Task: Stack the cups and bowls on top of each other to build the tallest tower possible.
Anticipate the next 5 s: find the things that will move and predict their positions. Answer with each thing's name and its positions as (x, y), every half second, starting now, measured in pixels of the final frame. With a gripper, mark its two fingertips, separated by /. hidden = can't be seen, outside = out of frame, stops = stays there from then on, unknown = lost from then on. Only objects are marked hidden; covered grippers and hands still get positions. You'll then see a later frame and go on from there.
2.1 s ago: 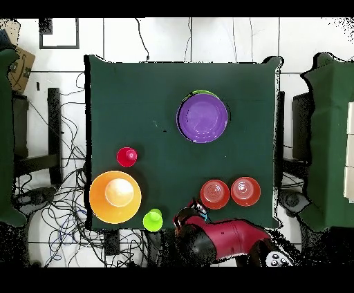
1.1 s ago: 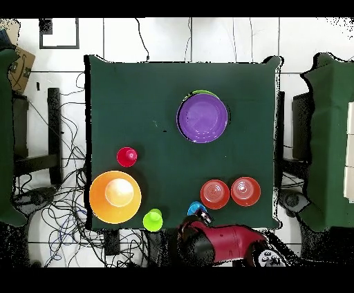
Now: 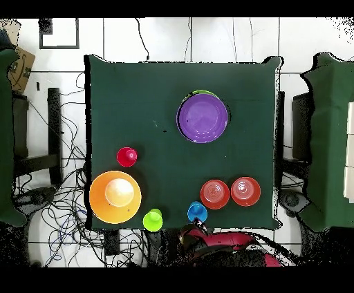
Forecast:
blue cup: (197, 212) (197, 214) (196, 215) (195, 216) (195, 217) (196, 217) (198, 216) (203, 210) (205, 206) (207, 203) (213, 199)
small red bowl: (215, 194) (215, 194) (215, 194) (215, 194) (215, 194) (215, 194) (215, 194) (217, 190) (218, 187) stops
gripper: (185, 227)/(193, 220) (185, 228)/(193, 222) (184, 230)/(192, 223) (183, 231)/(191, 224) (186, 228)/(187, 228) (187, 228)/(187, 228) (188, 226)/(188, 226) (196, 215)/(196, 215) (197, 211)/(197, 211) (198, 209)/(198, 209) (205, 206)/(205, 206)

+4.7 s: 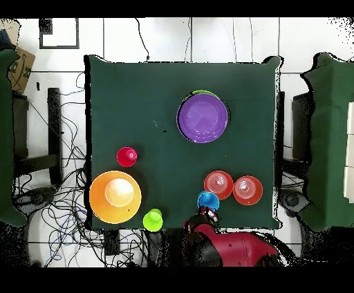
blue cup: (209, 202) (216, 197) (210, 180) (203, 167) (205, 158) (211, 146) (212, 137) (211, 136) (210, 136) (206, 138) (204, 141)
gripper: (199, 209)/(199, 209) (206, 203)/(206, 203) (201, 186)/(201, 186) (191, 173)/(191, 173) (195, 166)/(195, 166) (202, 149)/(202, 149) (202, 142)/(202, 142) (200, 140)/(200, 140) (201, 142)/(201, 142) (197, 145)/(197, 145) (194, 148)/(194, 148)

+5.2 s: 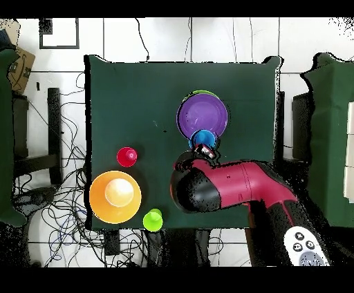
blue cup: (203, 142) (202, 142) (202, 141) (201, 140) (203, 140) (207, 137) (208, 134) (208, 132) (206, 129) (202, 126) (199, 125)
gripper: (194, 149)/(194, 149) (193, 150)/(193, 150) (192, 149)/(192, 149) (192, 147)/(192, 147) (193, 147)/(193, 147) (198, 145)/(198, 145) (199, 141)/(199, 141) (198, 140)/(198, 140) (198, 137)/(198, 137) (195, 134)/(195, 134) (191, 133)/(191, 133)

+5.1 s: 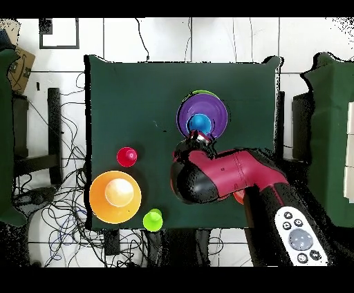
gripper: (191, 133)/(191, 133) (196, 132)/(196, 132) (198, 133)/(198, 133) (196, 136)/(196, 136) (196, 138)/(196, 138) (196, 137)/(196, 137) (195, 136)/(195, 136) (197, 133)/(197, 133) (196, 132)/(196, 132) (195, 132)/(195, 132) (191, 136)/(198, 127)

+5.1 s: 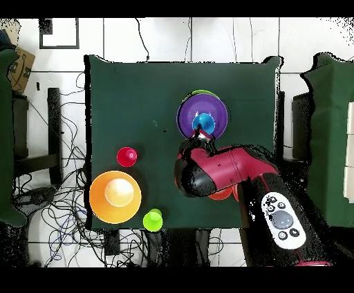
gripper: (191, 136)/(198, 127) (192, 136)/(199, 127) (196, 133)/(204, 124) (200, 130)/(208, 121) (196, 134)/(206, 125) (186, 146)/(196, 138) (179, 156)/(189, 148) (170, 159)/(179, 151) (161, 167)/(169, 159) (154, 175)/(161, 166) (147, 181)/(155, 173)

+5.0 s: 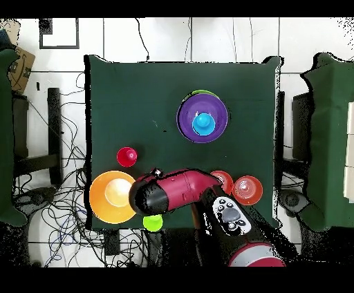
large orange bowl: (115, 197) (115, 197) (115, 197) (115, 197) (116, 197) (107, 187) stops
gripper: (147, 181)/(155, 173) (139, 185)/(147, 177) (138, 184)/(146, 177) (142, 187)/(150, 181) (145, 194)/(154, 188) (148, 197)/(156, 191) (149, 196)/(157, 190) (150, 190)/(158, 184) (151, 184)/(160, 178) (147, 188)/(156, 183) (139, 194)/(149, 190)

